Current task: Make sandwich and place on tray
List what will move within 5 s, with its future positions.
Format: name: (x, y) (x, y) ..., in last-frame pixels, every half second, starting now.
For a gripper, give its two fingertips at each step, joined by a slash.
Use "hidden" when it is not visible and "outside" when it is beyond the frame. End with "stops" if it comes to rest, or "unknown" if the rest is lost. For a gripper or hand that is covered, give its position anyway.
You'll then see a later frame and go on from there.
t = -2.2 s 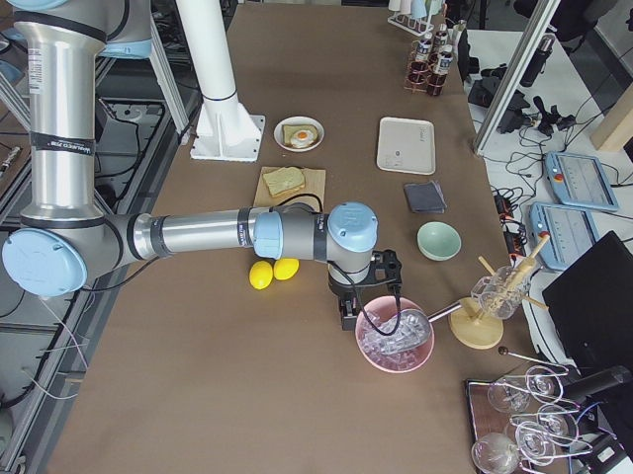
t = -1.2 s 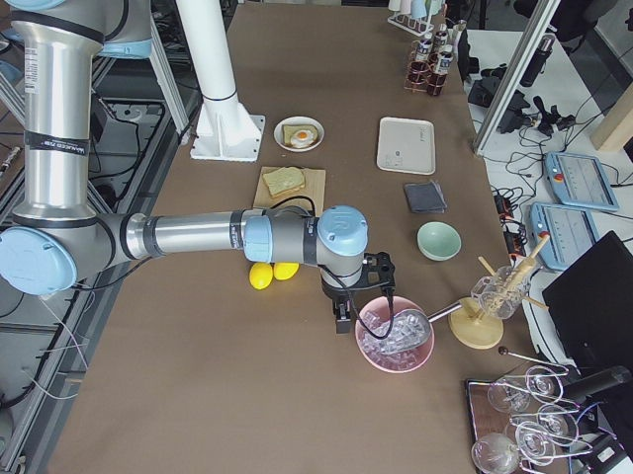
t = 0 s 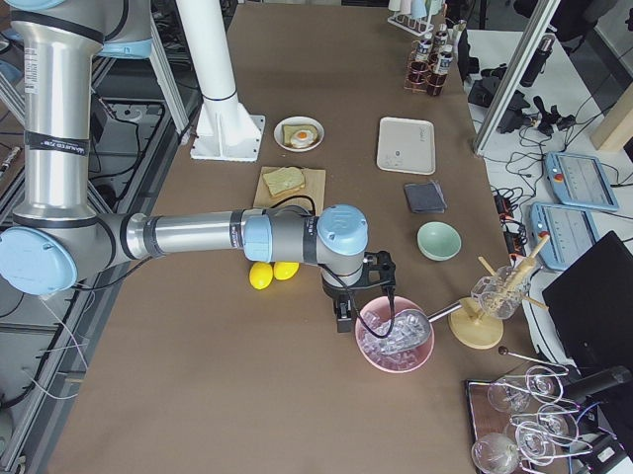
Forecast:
robot's left gripper: outside outside outside outside outside outside outside outside outside (356, 14)/(359, 18) (354, 32)/(359, 37)
robot's right gripper: (338, 290)/(342, 325) (338, 290)/(342, 325) (339, 290)/(343, 325) (338, 288)/(342, 324) (337, 289)/(341, 324) (338, 288)/(342, 323) (339, 287)/(343, 322) (343, 279)/(350, 313) (356, 256)/(365, 288) (368, 214)/(375, 243) (356, 182)/(359, 208)

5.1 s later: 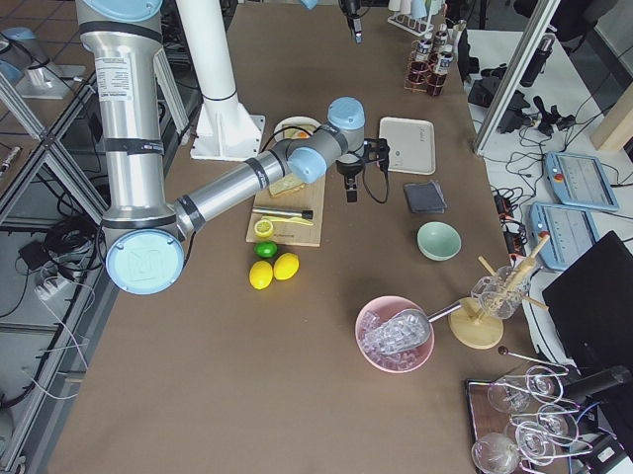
plain bread slice: (284, 181) (284, 181) (284, 181) (284, 181) (284, 181) (284, 181) (284, 181) (285, 179) (286, 177) (295, 164) (312, 140)
robot's right gripper: (351, 177)/(354, 202) (332, 163)/(333, 185) (310, 158)/(314, 180) (300, 165)/(305, 185) (297, 174)/(302, 194) (293, 180)/(298, 198) (292, 182)/(295, 194) (291, 183)/(294, 192) (293, 186)/(293, 187) (302, 174)/(302, 176) (316, 147)/(316, 149)

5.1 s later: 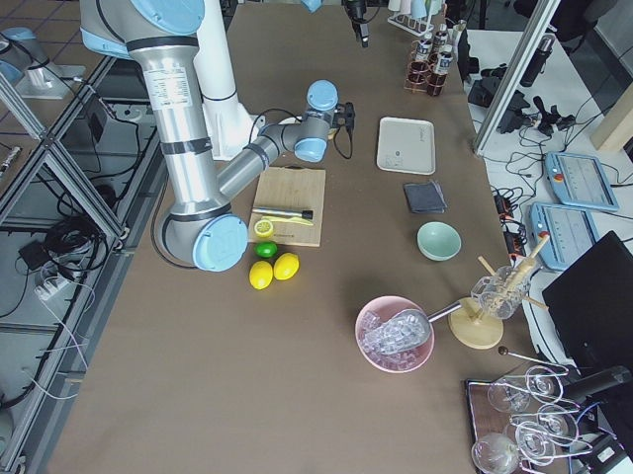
plain bread slice: (315, 135) (307, 132) (301, 129) (301, 129) hidden hidden (301, 129) stops
robot's left gripper: (358, 40)/(364, 46) (358, 40)/(364, 46) (358, 41)/(364, 47) (358, 41)/(364, 47) (360, 42)/(366, 48) (353, 52)/(359, 58) (326, 80)/(331, 86) (307, 97)/(311, 105) (298, 109)/(300, 115) (294, 113)/(295, 118) (294, 118)/(296, 122)
robot's right gripper: (318, 139)/(318, 141) (307, 128)/(307, 129) (303, 133)/(303, 134) (305, 133)/(305, 135) (317, 123)/(318, 141) (345, 129)/(344, 152) (362, 155)/(361, 181) (365, 167)/(363, 193) stops

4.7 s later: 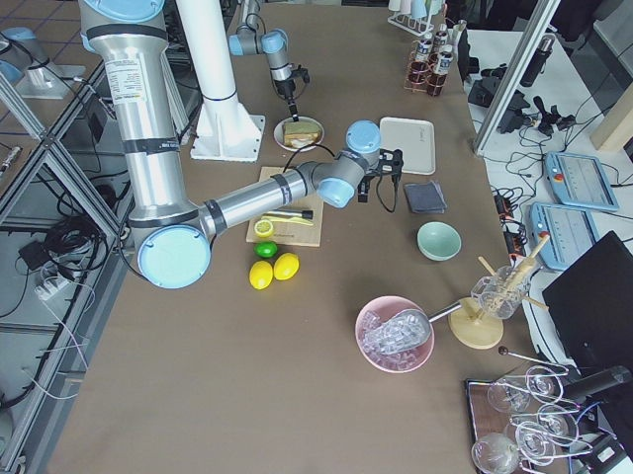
plain bread slice: (301, 129) (304, 128) (306, 127) (336, 124) (366, 121) (396, 119) (400, 126) (405, 134) stops
white round plate: (299, 133) (302, 133) (305, 132) (333, 129) (364, 126) (393, 124) (398, 131) (404, 138) stops
bread slice with fried egg: (300, 135) (303, 134) (305, 133) (334, 130) (365, 127) (394, 125) (399, 132) (404, 139) stops
robot's left gripper: (294, 115)/(295, 119) (295, 119)/(296, 122) (299, 115)/(299, 116) (324, 104)/(324, 104) (361, 105)/(361, 105) (385, 116)/(385, 116) (389, 124)/(389, 124) (386, 125)/(390, 126) (387, 110)/(400, 114) (370, 71)/(381, 78) (369, 30)/(375, 40)
robot's right gripper: (365, 170)/(363, 196) (366, 171)/(364, 197) (366, 170)/(364, 197) (365, 170)/(363, 197) (365, 170)/(363, 196) (365, 171)/(363, 197) (365, 171)/(363, 197) (365, 172)/(363, 198) (366, 169)/(363, 195) (375, 176)/(373, 203) (385, 213)/(390, 240)

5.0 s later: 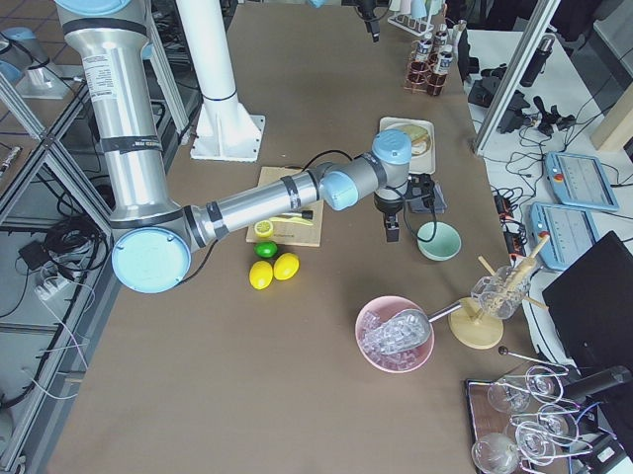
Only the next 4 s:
robot's left gripper: (369, 33)/(375, 43) outside outside outside stops
robot's right gripper: (385, 210)/(389, 236) (383, 257)/(395, 284) (369, 297)/(378, 331) (354, 306)/(359, 343) (350, 304)/(354, 341) (348, 305)/(352, 342) (348, 303)/(352, 340) (349, 303)/(353, 339) (352, 294)/(357, 330)

